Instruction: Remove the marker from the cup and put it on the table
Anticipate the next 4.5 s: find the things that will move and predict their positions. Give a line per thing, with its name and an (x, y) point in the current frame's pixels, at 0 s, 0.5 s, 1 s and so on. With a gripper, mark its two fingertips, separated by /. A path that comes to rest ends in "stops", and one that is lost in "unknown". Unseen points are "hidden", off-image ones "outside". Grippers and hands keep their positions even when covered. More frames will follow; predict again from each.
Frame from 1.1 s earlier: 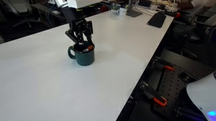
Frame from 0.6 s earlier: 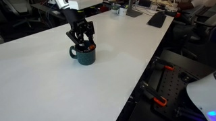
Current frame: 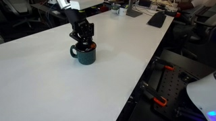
marker with orange cap: (88, 49) (81, 44) (75, 38) (69, 33) (71, 40) (73, 48) (80, 55) (90, 62) (92, 66) (92, 66)
dark green mug: (85, 52) (82, 52) (78, 51) (75, 50) stops
gripper: (92, 46)/(90, 48) (92, 46)/(89, 48) (82, 38)/(79, 40) (72, 29)/(69, 30) (67, 32)/(64, 33) (74, 43)/(70, 44) (84, 52)/(82, 53) (94, 58)/(92, 59) (96, 53)/(87, 60) (94, 48)/(82, 57)

